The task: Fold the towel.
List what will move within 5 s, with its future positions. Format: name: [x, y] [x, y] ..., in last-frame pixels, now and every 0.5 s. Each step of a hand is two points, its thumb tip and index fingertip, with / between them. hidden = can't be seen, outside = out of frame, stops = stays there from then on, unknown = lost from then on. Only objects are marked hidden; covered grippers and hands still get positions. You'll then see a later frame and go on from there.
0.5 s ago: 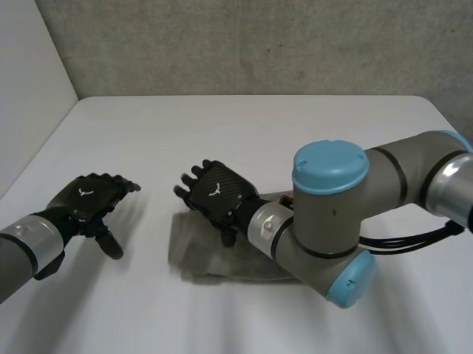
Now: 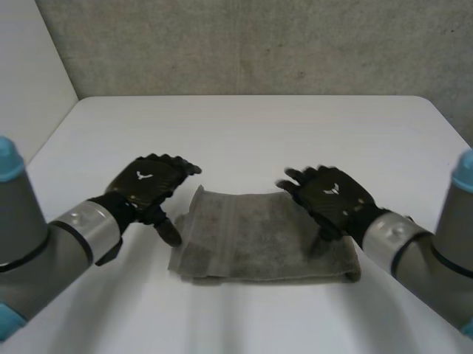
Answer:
gray towel: [265, 235] [265, 235] [265, 235] [265, 235] [265, 235] [265, 235] [265, 235] [275, 236] [292, 238] [293, 243] [278, 248]
left robot hand: [177, 243]/[200, 170] [185, 250]/[201, 179] [192, 257]/[203, 188] [196, 260]/[204, 192] [195, 260]/[204, 192] [194, 241]/[201, 167] [189, 239]/[195, 166] [188, 237]/[192, 166] [188, 237]/[191, 166] [188, 238]/[191, 166] [194, 242]/[198, 171]
right robot hand: [313, 253]/[279, 184] [327, 266]/[300, 206] [341, 279]/[321, 229] [354, 271]/[347, 243] [391, 233]/[392, 224] [358, 265]/[351, 233] [354, 273]/[347, 239] [365, 261]/[361, 235] [366, 241]/[361, 221] [310, 247]/[297, 226] [264, 267]/[244, 239]

